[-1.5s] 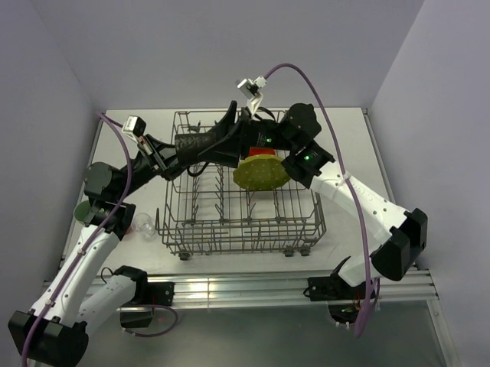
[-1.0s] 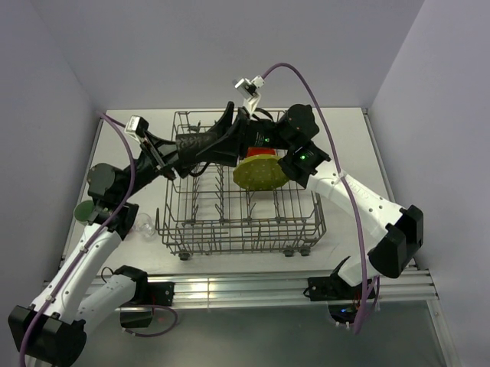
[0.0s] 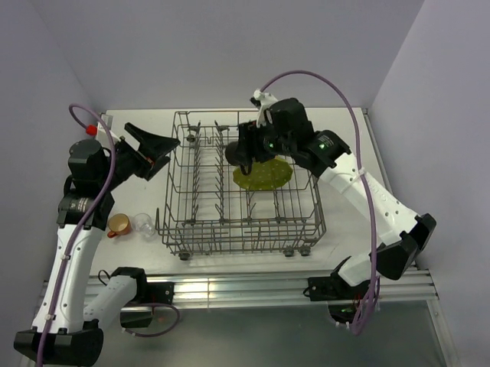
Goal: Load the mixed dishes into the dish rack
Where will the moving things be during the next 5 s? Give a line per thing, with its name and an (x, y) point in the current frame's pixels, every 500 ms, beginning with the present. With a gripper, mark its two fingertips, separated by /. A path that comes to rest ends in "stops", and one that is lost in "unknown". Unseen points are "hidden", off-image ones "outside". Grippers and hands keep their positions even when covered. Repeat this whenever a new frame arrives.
black mug: (240, 154) (255, 172) (270, 190) (273, 197) stops
clear glass: (143, 225) (143, 225) (143, 225) (143, 225) (143, 225) (143, 225) (143, 225) (144, 222) (128, 173) (140, 137) (172, 145)
robot's left gripper: (168, 158)/(177, 141) (150, 162)/(167, 143) (130, 169)/(152, 150) (129, 179)/(151, 160) (129, 200)/(151, 180) (137, 227)/(157, 207) (142, 224)/(161, 206) (151, 218)/(152, 216) (144, 194)/(144, 193) (132, 122)/(132, 121) (178, 146)/(177, 145)
robot's right gripper: (233, 156)/(250, 150) (270, 189)/(289, 183) (271, 198)/(289, 191) (267, 202)/(285, 196) (267, 202)/(285, 196) (266, 193)/(287, 187) (269, 192)/(290, 187) (284, 178)/(313, 173) (277, 169)/(306, 164) (246, 162)/(270, 154) (216, 167)/(229, 158)

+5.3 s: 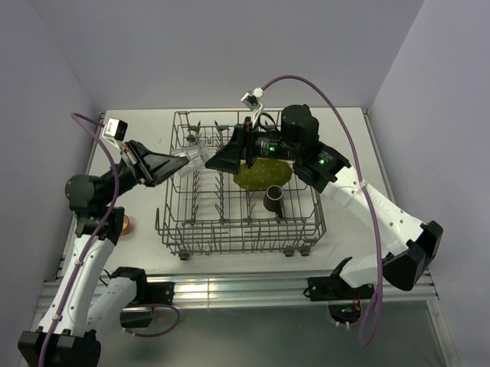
clear glass: (191, 159) (195, 163) (197, 165) (211, 167) (238, 173) (251, 191) (253, 197) stops
robot's left gripper: (186, 159)/(186, 158) (192, 163)/(192, 163) (194, 164)/(194, 164) (201, 172)/(198, 165) (144, 166)/(164, 153) (119, 180)/(142, 162) (112, 190)/(137, 170) (112, 202)/(138, 183) (108, 212)/(133, 192) (110, 218)/(132, 197) (128, 234)/(144, 210)
robot's right gripper: (206, 163)/(216, 154) (201, 164)/(204, 153) (196, 169)/(197, 161) (207, 171)/(212, 164) (233, 186)/(248, 178) (244, 196)/(260, 189) (246, 200)/(262, 192) (245, 202)/(260, 194) (238, 203)/(262, 191) (241, 199)/(267, 187) (246, 192)/(273, 180)

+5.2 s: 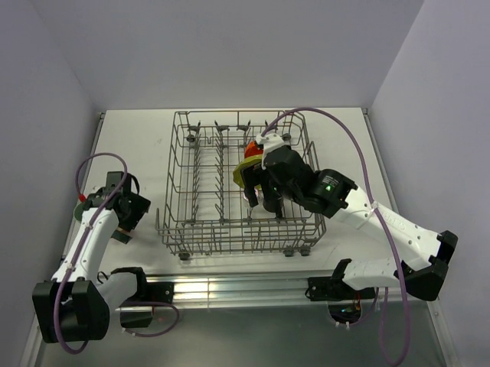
small orange mug: (119, 225) (119, 225) (119, 225) (118, 225) (117, 223) (116, 221) (115, 220) (115, 219) (115, 219) (116, 220) (124, 215)
robot's left gripper: (130, 237)/(145, 213) (131, 243)/(144, 219) (129, 241)/(141, 218) (127, 231)/(139, 208) (121, 231)/(132, 208) (124, 231)/(135, 212) (127, 225)/(140, 204) (113, 216)/(125, 193) (115, 220)/(127, 199) (120, 221)/(130, 205) (129, 215)/(130, 214)

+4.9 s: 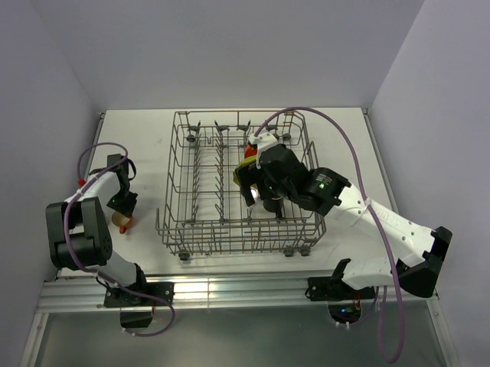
small orange mug: (122, 219) (132, 185) (144, 151) (178, 152) (192, 157) (197, 159) (199, 160) (200, 162) (200, 163) (197, 161) (205, 154)
robot's left gripper: (128, 216)/(129, 214) (116, 178)/(117, 176) (151, 143)/(152, 141) (181, 143)/(180, 142) (190, 147)/(189, 146) (197, 149)/(195, 148) (197, 147)/(195, 146) (200, 151)/(198, 150) (200, 153)/(199, 152) (202, 158)/(191, 146) (199, 165)/(186, 146)
robot's right gripper: (242, 191)/(268, 178) (240, 190)/(266, 177) (221, 192)/(243, 177) (225, 189)/(234, 175) (211, 181)/(215, 167) (198, 176)/(199, 167) (195, 176)/(195, 173) (197, 182)/(196, 177) (198, 186)/(197, 179) (195, 177)/(194, 174) (201, 176)/(201, 173)

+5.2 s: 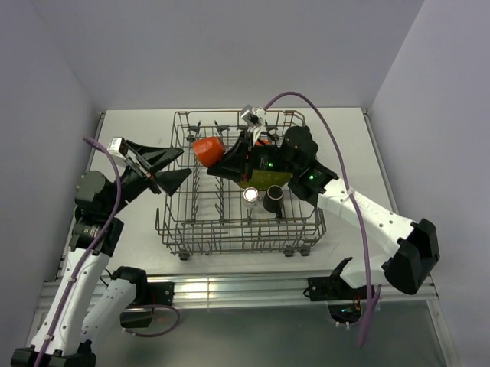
small orange mug: (209, 151) (212, 164) (213, 172) (214, 181) (215, 186) (217, 190) (219, 193) stops
robot's left gripper: (189, 169)/(182, 149) (149, 159)/(156, 137) (112, 164)/(124, 140) (113, 166)/(126, 142) (115, 167)/(128, 143) (115, 167)/(128, 143) (117, 167)/(130, 144) (117, 167)/(130, 144) (106, 185)/(121, 157) (104, 219)/(117, 190) (83, 234)/(91, 205)
robot's right gripper: (207, 170)/(208, 168) (215, 181)/(216, 178) (217, 194)/(219, 192) (222, 193)/(224, 190) (222, 200)/(224, 198) (226, 202)/(229, 199) (227, 205)/(229, 202) (221, 210)/(231, 199) (214, 195)/(226, 183) (216, 182)/(229, 170) (220, 183)/(233, 171)

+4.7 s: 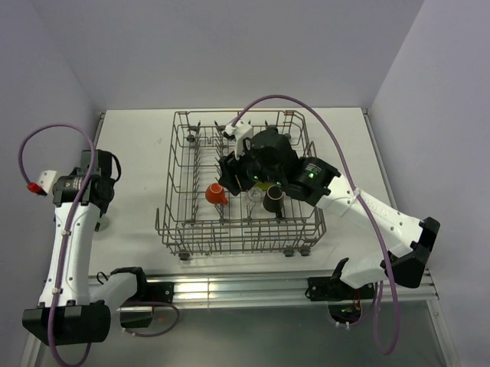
pale green cup: (92, 216) (92, 216) (92, 216) (92, 216) (92, 215) (92, 214) hidden (133, 138) (209, 154) (227, 161) (236, 165)
robot's left gripper: (90, 223)/(100, 193) (80, 235)/(88, 206) (83, 225)/(93, 199) (87, 218)/(97, 194) (91, 217)/(100, 195) (102, 213)/(103, 211) (77, 143)/(78, 140) (174, 127)/(174, 126) (211, 157)/(210, 158) (227, 163)/(226, 164) (238, 172)/(237, 173)
robot's right gripper: (219, 182)/(232, 170) (220, 186)/(232, 174) (220, 189)/(233, 177) (222, 190)/(234, 177) (224, 190)/(236, 178) (228, 190)/(240, 177) (225, 190)/(237, 179) (231, 178)/(237, 171) (241, 167)/(245, 158) (247, 169)/(246, 157) (247, 171)/(244, 150)

